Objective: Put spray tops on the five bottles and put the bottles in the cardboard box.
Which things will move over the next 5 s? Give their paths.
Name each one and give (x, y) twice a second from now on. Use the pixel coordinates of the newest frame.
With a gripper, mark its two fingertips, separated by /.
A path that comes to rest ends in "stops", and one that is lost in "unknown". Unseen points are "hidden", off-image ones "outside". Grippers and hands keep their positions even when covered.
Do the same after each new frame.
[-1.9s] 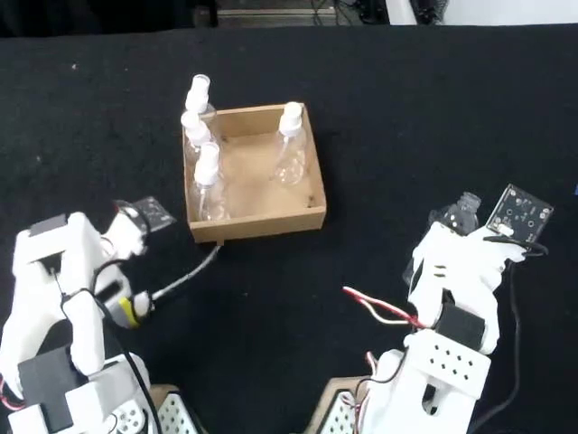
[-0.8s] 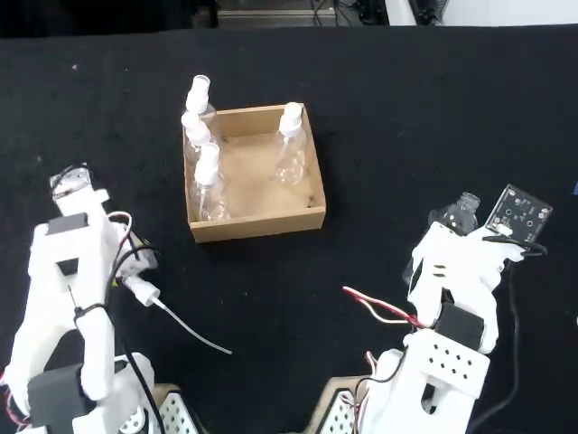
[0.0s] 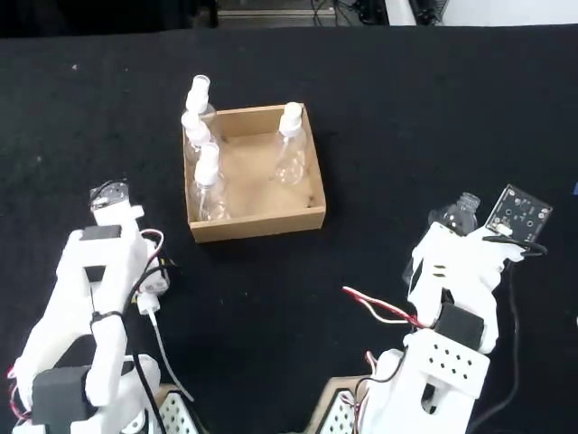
white spray top with tube: (152, 316) (107, 241) (103, 181) (98, 120) (111, 118) (130, 112) (168, 118) (233, 158) (235, 178) stops
clear plastic bottle: (455, 224) (437, 183) (349, 204) (261, 226) (248, 236) (250, 230) (250, 228) (252, 228) (252, 227) (255, 225) (259, 224)
left gripper: (135, 299)/(154, 291) (88, 209)/(108, 196) (88, 139)/(86, 139) (88, 69)/(64, 81) (107, 73)/(65, 85) (132, 69)/(86, 80) (171, 70)/(130, 76) (266, 122)/(218, 112) (247, 150)/(185, 140) (227, 146)/(165, 138) (215, 135)/(156, 130)
right gripper: (433, 212)/(472, 228) (412, 173)/(461, 184) (318, 201)/(364, 191) (224, 230)/(268, 197) (209, 240)/(253, 201) (215, 233)/(257, 195) (215, 231)/(257, 193) (216, 231)/(258, 193) (217, 228)/(260, 192) (219, 225)/(263, 190) (223, 222)/(267, 188)

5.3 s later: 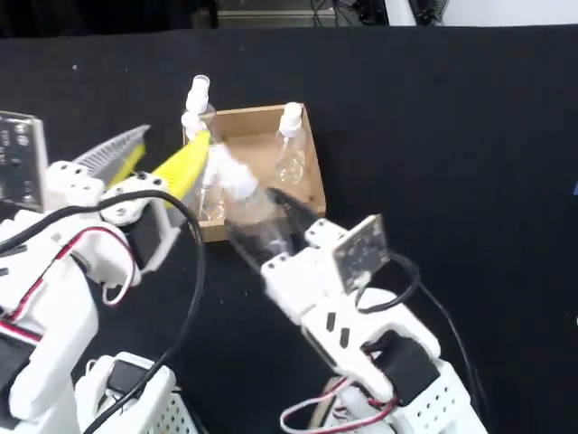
white spray top with tube: (237, 181) (326, 129) (319, 128) (319, 135) (319, 141) (313, 148) (307, 155) (311, 152) (305, 155) (299, 161) (298, 166)
clear plastic bottle: (261, 222) (328, 173) (322, 168) (320, 172) (317, 175) (312, 180) (308, 185) (305, 184) (304, 185) (300, 188) (299, 191)
left gripper: (208, 129)/(150, 126) (93, 138)/(55, 145) (50, 183)/(38, 187) (61, 200)/(52, 207) (71, 215)/(64, 224) (75, 216)/(68, 225) stops
right gripper: (225, 221)/(269, 187) (297, 155)/(347, 146) (294, 153)/(340, 146) (293, 155)/(339, 149) (292, 158)/(337, 153) (288, 165)/(330, 157) (284, 173)/(324, 161) (284, 173)/(329, 161) (287, 183)/(331, 171) (291, 181)/(335, 167) (295, 181)/(340, 166)

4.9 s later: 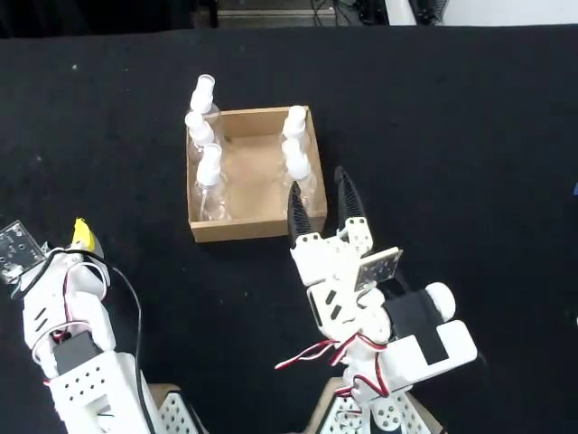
left gripper: (79, 218)/(72, 226) (79, 218)/(72, 226) (93, 236)/(85, 240) (107, 254)/(99, 255) (128, 277)/(118, 276) (141, 277)/(132, 275) stops
right gripper: (295, 181)/(340, 166) (295, 181)/(340, 166) (350, 169)/(380, 161) (405, 157)/(420, 156) (394, 198)/(404, 200) (374, 220)/(384, 222) (365, 257)/(375, 258) (364, 284)/(374, 285) (364, 290)/(374, 290) stops

